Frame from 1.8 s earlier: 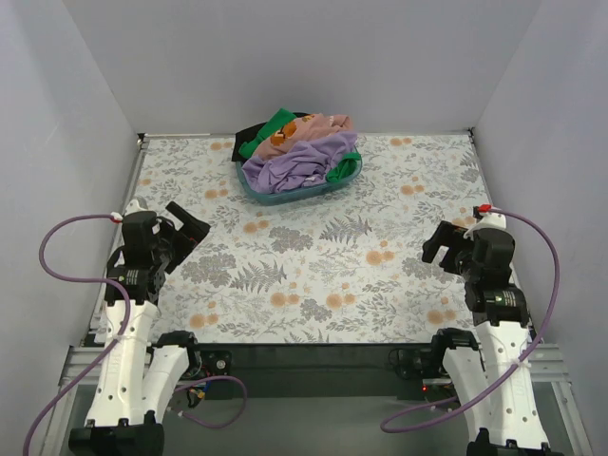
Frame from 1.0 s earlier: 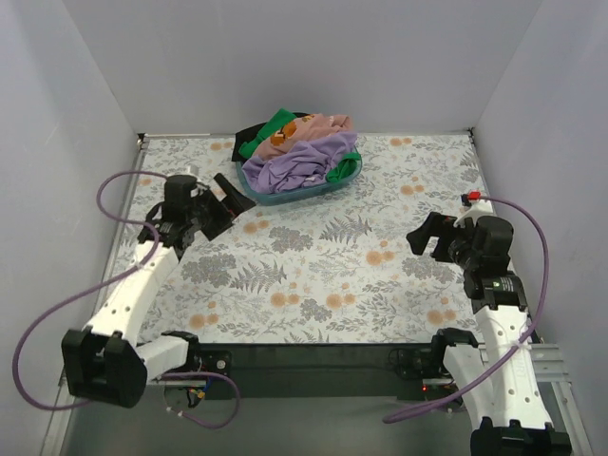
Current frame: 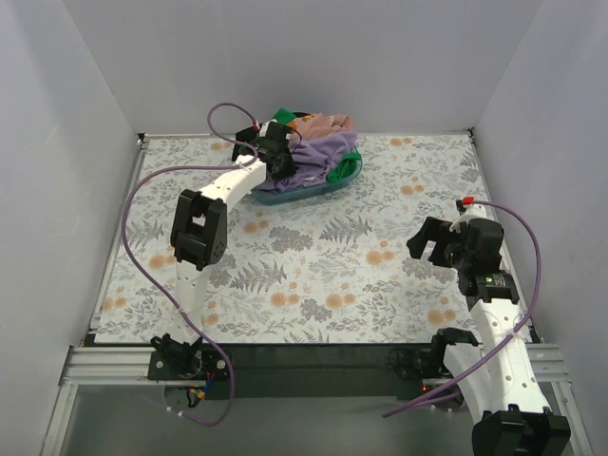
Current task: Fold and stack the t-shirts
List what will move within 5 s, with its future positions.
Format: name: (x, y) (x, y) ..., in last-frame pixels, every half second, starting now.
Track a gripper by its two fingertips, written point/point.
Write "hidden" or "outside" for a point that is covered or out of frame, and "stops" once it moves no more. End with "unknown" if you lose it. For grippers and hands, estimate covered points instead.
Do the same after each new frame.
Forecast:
purple t-shirt: (301, 163) (302, 154) (321, 140) (344, 168) (326, 242) (307, 276) (307, 276) (307, 276) (306, 276) (301, 223) (287, 248)
robot's left gripper: (289, 174)/(291, 173) (291, 140)/(294, 139) (294, 82)/(297, 81) (327, 121)/(330, 121) (283, 206)/(317, 196) (230, 285)/(260, 266) (212, 312)/(240, 289) (218, 292)/(241, 269) (232, 278)/(234, 277) (199, 174)/(200, 172) (106, 147)/(106, 147)
robot's right gripper: (409, 241)/(438, 246) (409, 241)/(438, 247) (409, 241)/(438, 246) (415, 232)/(445, 236) (410, 245)/(440, 251) (341, 303)/(370, 294) (351, 293)/(383, 293) (344, 278)/(368, 280) (350, 270)/(350, 270) (387, 185)/(387, 185) (480, 152)/(480, 152)

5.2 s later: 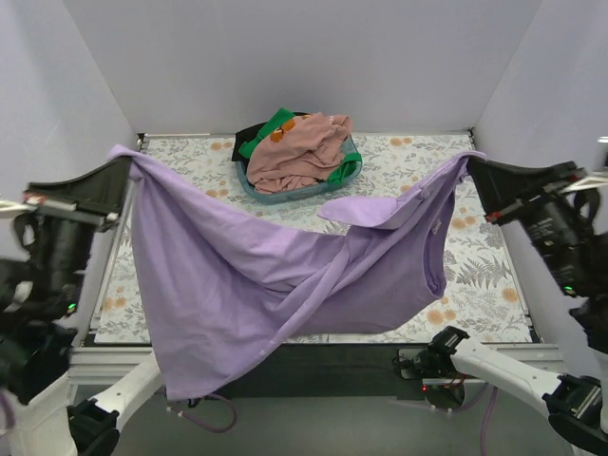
purple t-shirt: (280, 274) (342, 285) (342, 285) (342, 285) (342, 285) (342, 285) (343, 285) (344, 285) (345, 285) (363, 266) (372, 219)
robot's left gripper: (130, 151)/(131, 150) (191, 232)/(210, 212) (229, 286)/(247, 268) (257, 338)/(278, 327) (271, 355)/(295, 350) (275, 349)/(296, 345) (276, 349)/(289, 346) (285, 341)/(302, 338) (297, 331)/(299, 330) (271, 267)/(273, 266) (183, 154)/(184, 152)
robot's right gripper: (466, 156)/(466, 156) (429, 240)/(455, 247) (380, 223)/(411, 223) (355, 204)/(380, 201) (360, 217)/(380, 213) (375, 216)/(376, 216) (379, 219)/(379, 219) (378, 215)/(378, 215) (379, 221)/(379, 221) (421, 172)/(421, 172) (598, 88)/(598, 88)

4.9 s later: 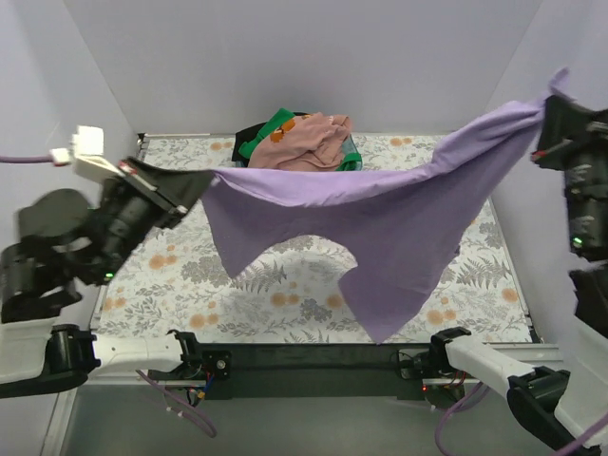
purple t-shirt: (380, 217) (338, 228) (353, 245) (338, 249) (326, 240) (329, 212) (316, 260) (312, 288) (315, 288) (310, 267) (297, 266)
robot's left gripper: (214, 171)/(215, 170) (138, 139)/(138, 138) (195, 161)/(197, 160) (205, 176)/(207, 174) (208, 172)/(209, 171) (128, 123)/(129, 121) (1, 176)/(1, 176) (176, 180)/(177, 178) (212, 200)/(214, 199) (205, 190)/(206, 189) (186, 191)/(187, 190)
robot's right gripper: (552, 94)/(552, 94) outside (524, 86)/(524, 86) (440, 144)/(440, 144) (428, 142)/(428, 142) (533, 107)/(533, 107) outside (455, 162)/(455, 162) (411, 180)/(411, 180) (396, 149)/(396, 149) (375, 162)/(375, 162)

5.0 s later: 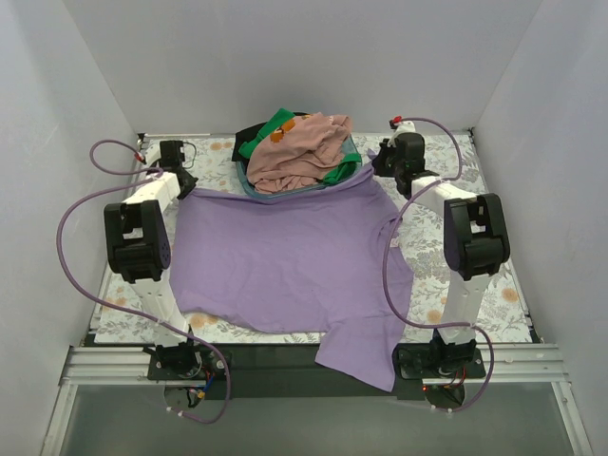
purple t-shirt: (296, 266) (297, 271) (298, 278) (300, 282) stops
robot's left gripper: (186, 191)/(187, 190) (188, 202)/(189, 201) (183, 225)/(184, 223) (180, 249)/(182, 245) (167, 255)/(181, 229) (186, 246)/(204, 221) (188, 253)/(204, 228) (186, 254)/(203, 229) stops
robot's right gripper: (375, 162)/(375, 162) (383, 174)/(383, 174) (395, 199)/(395, 199) (393, 247)/(393, 247) (380, 255)/(407, 262) (349, 251)/(376, 250) (330, 279)/(354, 272) (339, 267)/(364, 261) (341, 254)/(357, 253) (344, 256)/(344, 256) (332, 277)/(332, 277)

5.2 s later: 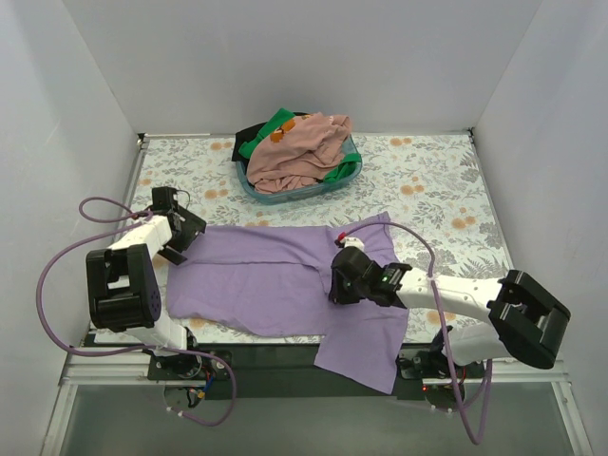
purple t-shirt: (298, 288) (297, 290) (297, 291) (298, 294) (298, 294) (298, 294) (300, 290) (305, 270) (307, 256) stops
robot's left gripper: (184, 258)/(201, 233) (182, 264)/(199, 239) (181, 266)/(198, 241) (180, 267)/(196, 242) (173, 248)/(190, 221) (176, 246)/(193, 225) (180, 241)/(181, 240) (190, 216)/(191, 215) (176, 227)/(192, 205) (223, 264)/(245, 245) (224, 287)/(248, 268)
robot's right gripper: (329, 297)/(333, 296) (313, 279)/(343, 275) (342, 277)/(372, 276) (355, 305)/(383, 306) (362, 234)/(392, 237) (374, 218)/(391, 220) (385, 221)/(385, 221) (402, 193)/(402, 193) (393, 187)/(421, 193) (363, 274)/(391, 274) (362, 275)/(390, 278)

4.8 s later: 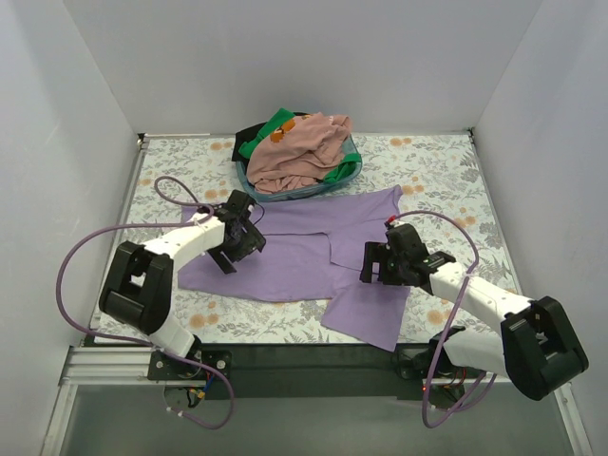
robot's left gripper: (235, 269)/(258, 251) (203, 305)/(225, 282) (184, 315)/(206, 290) (193, 303)/(214, 277) (191, 263)/(209, 236) (195, 242)/(216, 220) (194, 236)/(215, 214) (174, 290)/(189, 260) (183, 321)/(191, 290) (186, 305)/(187, 303) (185, 303)/(186, 302)
robot's right gripper: (361, 277)/(390, 279) (365, 269)/(392, 275) (367, 272)/(394, 277) (372, 280)/(400, 284) (353, 215)/(381, 214) (371, 213)/(396, 218) (375, 212)/(399, 219) (384, 217)/(412, 222) (391, 233)/(420, 238) (369, 258)/(399, 256) (352, 349)/(378, 332)

